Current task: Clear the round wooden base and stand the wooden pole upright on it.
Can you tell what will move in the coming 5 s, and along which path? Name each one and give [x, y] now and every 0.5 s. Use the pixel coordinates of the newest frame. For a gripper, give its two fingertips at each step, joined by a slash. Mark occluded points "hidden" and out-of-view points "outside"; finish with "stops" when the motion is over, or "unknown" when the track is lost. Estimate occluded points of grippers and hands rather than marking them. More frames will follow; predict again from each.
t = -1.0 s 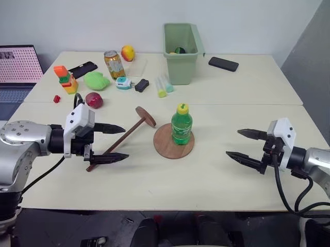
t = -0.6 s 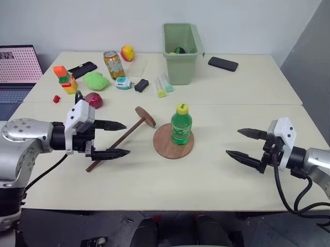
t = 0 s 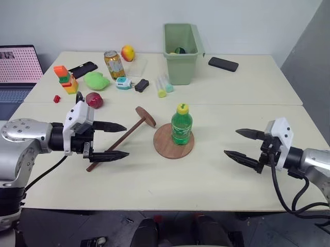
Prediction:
green soda bottle with yellow cap: [181, 127] [180, 127] [178, 127] [196, 118] [219, 107] [243, 97] [236, 107] [230, 117] [225, 126] stops
wooden pole with round top: [127, 134] [126, 134] [125, 134] [123, 135] [121, 135] [120, 136] [122, 135] [123, 134] [125, 134] [122, 131] [133, 92]
left gripper: [127, 129]/[129, 154] [131, 126]/[131, 152] [134, 127]/[135, 152] [136, 123]/[139, 148] [139, 118]/[143, 144] [142, 114]/[147, 139] [131, 116]/[138, 138] [121, 120]/[128, 139] [114, 124]/[124, 139] [125, 132]/[128, 136] [140, 96]/[143, 98]
right gripper: [235, 131]/[223, 151] [204, 120]/[193, 141] [179, 118]/[170, 134] [194, 112]/[183, 123] [218, 104]/[205, 112] [241, 96]/[228, 100] [236, 108]/[227, 120] [230, 120]/[228, 142] [224, 134]/[229, 164] [220, 137]/[227, 168] [214, 133]/[220, 164]

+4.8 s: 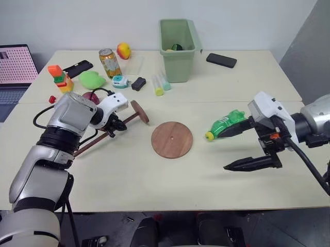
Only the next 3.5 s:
wooden pole with round top: [118, 125] [155, 42] [175, 69] [176, 80] [178, 90] [171, 96] [176, 95] [174, 95]
left gripper: [124, 126]/[127, 129] [165, 50]/[168, 53] [185, 75]/[188, 78] [186, 85]/[188, 88] [187, 94]/[189, 98] [180, 100]/[183, 104] [173, 115]/[178, 127] [136, 122]/[138, 146]
right gripper: [217, 136]/[223, 167] [211, 129]/[215, 158] [207, 126]/[207, 156] [208, 128]/[207, 157] [209, 129]/[207, 158] [209, 130]/[207, 158] [208, 130]/[207, 159] [210, 135]/[208, 162]

